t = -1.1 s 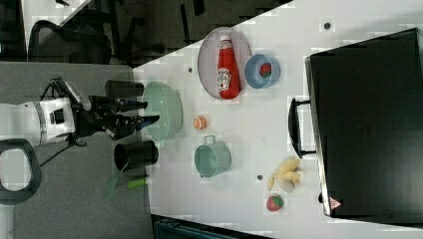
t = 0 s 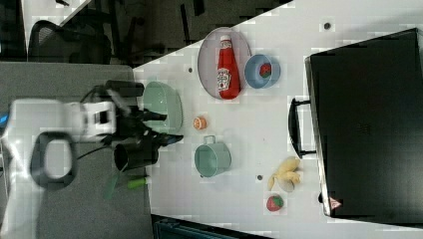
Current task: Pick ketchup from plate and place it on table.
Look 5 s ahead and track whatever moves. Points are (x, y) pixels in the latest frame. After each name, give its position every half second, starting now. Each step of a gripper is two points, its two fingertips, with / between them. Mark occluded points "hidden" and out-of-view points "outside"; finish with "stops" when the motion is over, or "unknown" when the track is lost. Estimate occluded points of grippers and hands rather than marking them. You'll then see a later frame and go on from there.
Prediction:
red ketchup bottle: (228, 70) (228, 70) (228, 70) (228, 70) (228, 70) (228, 70) (225, 72) (220, 75) (197, 81) (169, 86) (202, 122)
black two-finger gripper: (167, 118)/(182, 137) (188, 112)/(199, 119) (205, 95)/(213, 96) (217, 74)/(226, 74) (223, 72)/(231, 72) (229, 69)/(236, 69) (228, 70)/(235, 70) (224, 74)/(231, 74) (201, 81)/(208, 81) (172, 90)/(181, 88) (207, 124)/(215, 123)

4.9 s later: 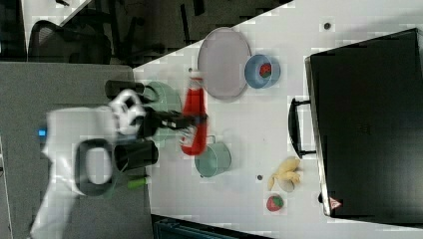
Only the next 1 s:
red ketchup bottle: (194, 117) (228, 136) (252, 136)
black two-finger gripper: (199, 119)/(207, 118) (233, 138)/(240, 138) (249, 143)/(257, 144)

